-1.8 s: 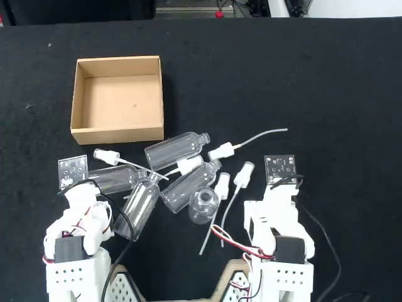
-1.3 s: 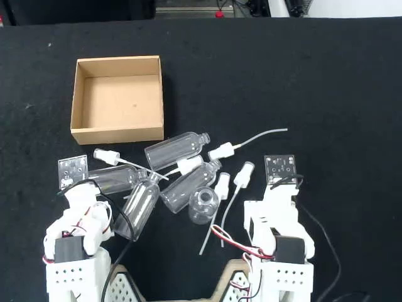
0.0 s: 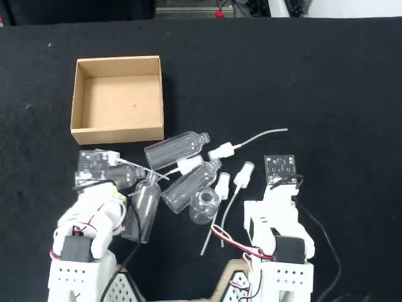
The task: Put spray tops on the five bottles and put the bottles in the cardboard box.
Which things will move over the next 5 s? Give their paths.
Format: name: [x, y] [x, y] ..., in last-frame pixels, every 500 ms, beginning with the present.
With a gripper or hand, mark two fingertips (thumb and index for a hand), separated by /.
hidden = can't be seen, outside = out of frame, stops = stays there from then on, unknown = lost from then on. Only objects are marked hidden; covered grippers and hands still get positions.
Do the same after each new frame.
left gripper: [107, 192]/[116, 193] [96, 191]/[105, 190] [92, 191]/[100, 189] [92, 191]/[100, 190] [92, 191]/[101, 190] [94, 192]/[102, 191] [94, 192]/[103, 191] [94, 192]/[103, 191] [94, 192]/[103, 191] [93, 188]/[102, 187] [129, 190]/[144, 202]

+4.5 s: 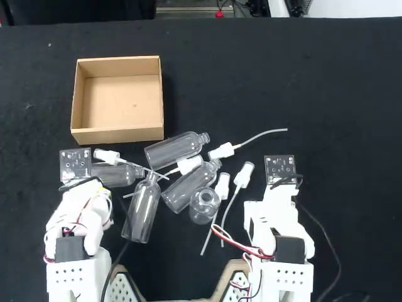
clear plastic bottle: [204, 206] [204, 206] [204, 206] [204, 206] [205, 204] [205, 204] [206, 199] [203, 201] [180, 187] [156, 172] [133, 158]
left gripper: [93, 188]/[102, 187] [129, 190]/[144, 202] [165, 193]/[185, 217] [189, 192]/[212, 219] [197, 185]/[221, 211] [198, 185]/[225, 215] [199, 181]/[225, 204] [199, 182]/[222, 208] [172, 170]/[199, 190] [146, 157]/[176, 172] [119, 144]/[153, 154]
right gripper: [261, 203]/[269, 202] [261, 203]/[269, 202] [261, 203]/[269, 202] [261, 203]/[269, 202] [261, 203]/[269, 202] [261, 203]/[269, 202] [261, 203]/[269, 202] [261, 203]/[269, 202] [264, 185]/[273, 183] [266, 167]/[276, 164] [269, 148]/[280, 145]

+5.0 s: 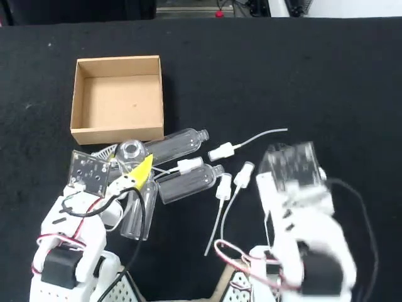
clear plastic bottle: [133, 158] [133, 159] [133, 161] [133, 162] [133, 162] [144, 158] [171, 148] [178, 150] [168, 156] [163, 159] [162, 160]
clear plastic bottle: [189, 183] [189, 183] [189, 183] [188, 183] [187, 183] [187, 184] [187, 184] [187, 184] [188, 188] [189, 191] [189, 191]
white spray top with tube: [240, 144] [240, 144] [240, 144] [240, 145] [239, 147] hidden [233, 58] [199, 74] [171, 92] [161, 107] [156, 117]
left gripper: [119, 144]/[153, 154] [120, 146]/[153, 156] [121, 147]/[153, 158] [122, 148]/[153, 159] [122, 148]/[153, 159] [132, 144]/[164, 156] [158, 135]/[190, 151] [168, 138]/[199, 157] [158, 143]/[188, 160] [151, 144]/[181, 159] [150, 145]/[180, 160]
right gripper: [269, 148]/[280, 145] [250, 155]/[258, 142] [231, 161]/[235, 139] [219, 163]/[221, 141] [218, 152]/[220, 138] [219, 115]/[229, 105] [223, 61]/[248, 57] [186, 66]/[217, 55] [156, 90]/[185, 72] [147, 102]/[171, 86] [142, 112]/[164, 97]

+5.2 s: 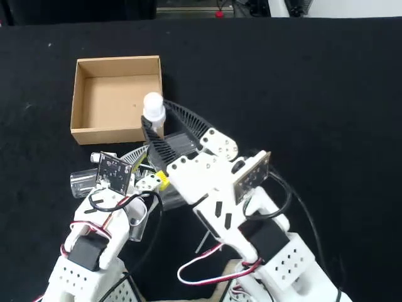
clear plastic bottle: [162, 160] [163, 160] [163, 160] [164, 160] [159, 152] [129, 126] [89, 92] [85, 81] [81, 70] [85, 71] [90, 75]
white spray top with tube: [155, 120] [156, 126] [159, 135] [162, 145] [159, 146] [126, 125] [83, 96] [80, 78] [77, 60] [81, 59] [87, 63]
left gripper: [150, 145]/[180, 160] [150, 145]/[182, 157] [150, 145]/[183, 156] [151, 145]/[182, 157] [146, 139]/[178, 151] [110, 117]/[149, 125] [64, 88]/[111, 88] [63, 75]/[104, 73] [62, 61]/[98, 58] [67, 60]/[100, 58] [74, 62]/[105, 61]
right gripper: [141, 116]/[163, 99] [142, 123]/[163, 107] [146, 135]/[166, 118] [166, 142]/[186, 116] [203, 142]/[217, 121] [236, 143]/[240, 141] [238, 145]/[242, 144] stops

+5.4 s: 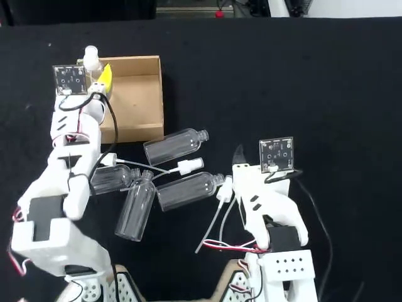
clear plastic bottle: [94, 79] [95, 73] [95, 66] [92, 65] [87, 67] stops
white spray top with tube: [92, 66] [93, 59] [91, 50] [88, 48] [82, 49] [83, 51] stops
left gripper: [79, 63]/[109, 64] [80, 57]/[110, 58] [78, 50]/[109, 49] [75, 48]/[105, 47] [69, 50]/[99, 48] [70, 52]/[100, 51] [71, 52]/[100, 50] [71, 52]/[102, 50] [70, 52]/[114, 51] [61, 58]/[111, 61] [50, 66]/[105, 72]
human hand: outside outside [18, 275]/[23, 283] [18, 270]/[23, 277] [12, 272]/[16, 279] [10, 263]/[16, 269] [11, 265]/[16, 271] [12, 269]/[17, 275] [8, 271]/[13, 277] outside outside

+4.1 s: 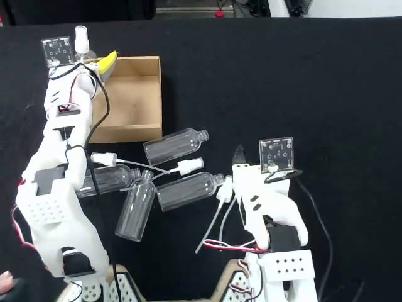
left gripper: [70, 52]/[117, 52] [59, 60]/[110, 63] [48, 68]/[103, 75] [40, 89]/[96, 104] [46, 120]/[93, 150] [65, 138]/[96, 181] [84, 148]/[97, 196] [105, 159]/[103, 208] [116, 165]/[117, 207] [118, 165]/[122, 203] [120, 166]/[126, 205]

